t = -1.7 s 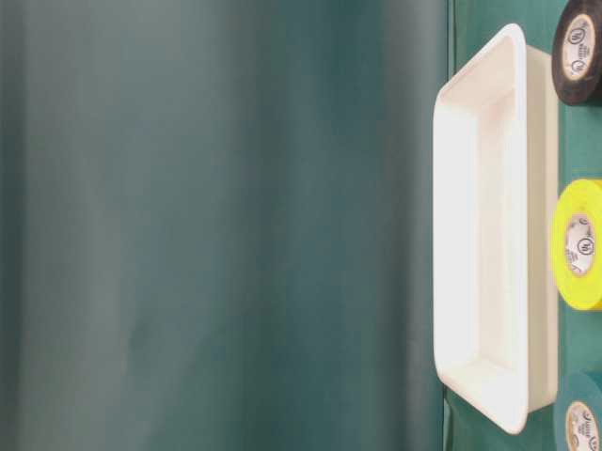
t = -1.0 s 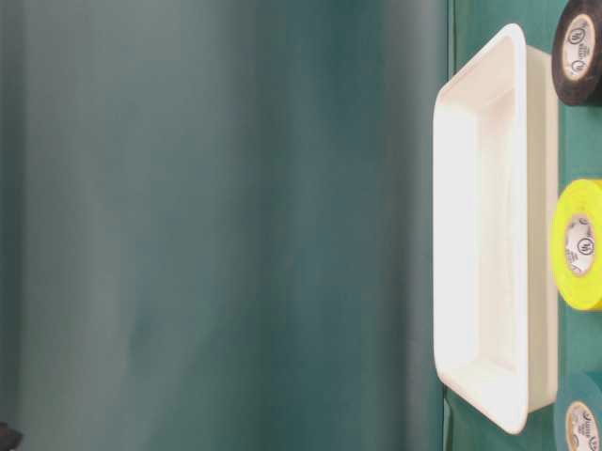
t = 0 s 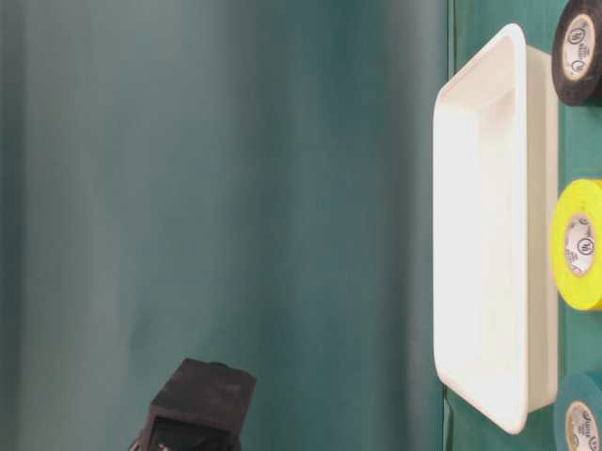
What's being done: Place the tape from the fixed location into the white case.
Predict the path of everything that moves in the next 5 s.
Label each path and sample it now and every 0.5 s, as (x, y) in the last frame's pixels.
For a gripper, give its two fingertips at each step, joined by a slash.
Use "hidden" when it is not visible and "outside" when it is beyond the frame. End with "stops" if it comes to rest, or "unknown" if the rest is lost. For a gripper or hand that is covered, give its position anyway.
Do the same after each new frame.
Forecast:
blue tape roll: hidden hidden hidden hidden hidden hidden hidden hidden (477, 449) (275, 449) (180, 449)

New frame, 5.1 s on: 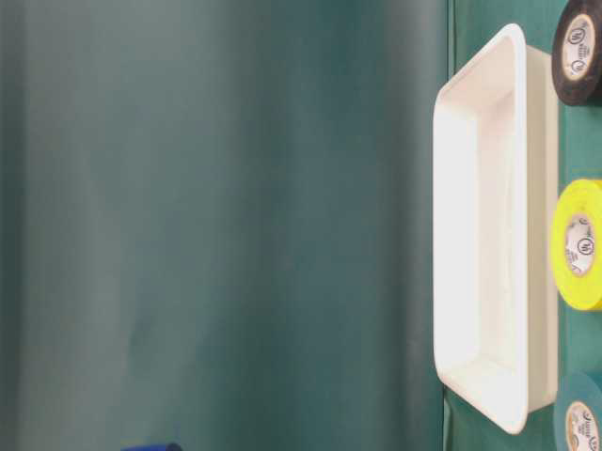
blue tape roll: (151, 449) (151, 449) (152, 449) (153, 448) (172, 442) (192, 419) (206, 377) (220, 335) (219, 258) (225, 242) (245, 241)
black robot gripper: outside outside outside outside outside outside outside (236, 319)/(229, 318) (232, 252)/(226, 254) (239, 234)/(233, 237) (259, 233)/(252, 236)

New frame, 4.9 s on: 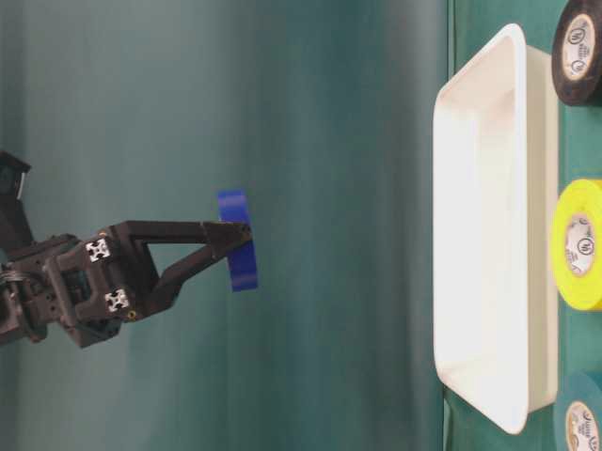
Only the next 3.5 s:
blue tape roll: (237, 241) (328, 245) (421, 252) (467, 258) (490, 258) (493, 255) (498, 257) (498, 257)
black robot gripper: (250, 232)/(244, 236) (348, 238)/(336, 240) (444, 245)/(427, 246) (492, 251)/(472, 252) (516, 250)/(494, 251) (518, 249)/(491, 250) (493, 255)/(462, 252) (451, 255)/(423, 253)

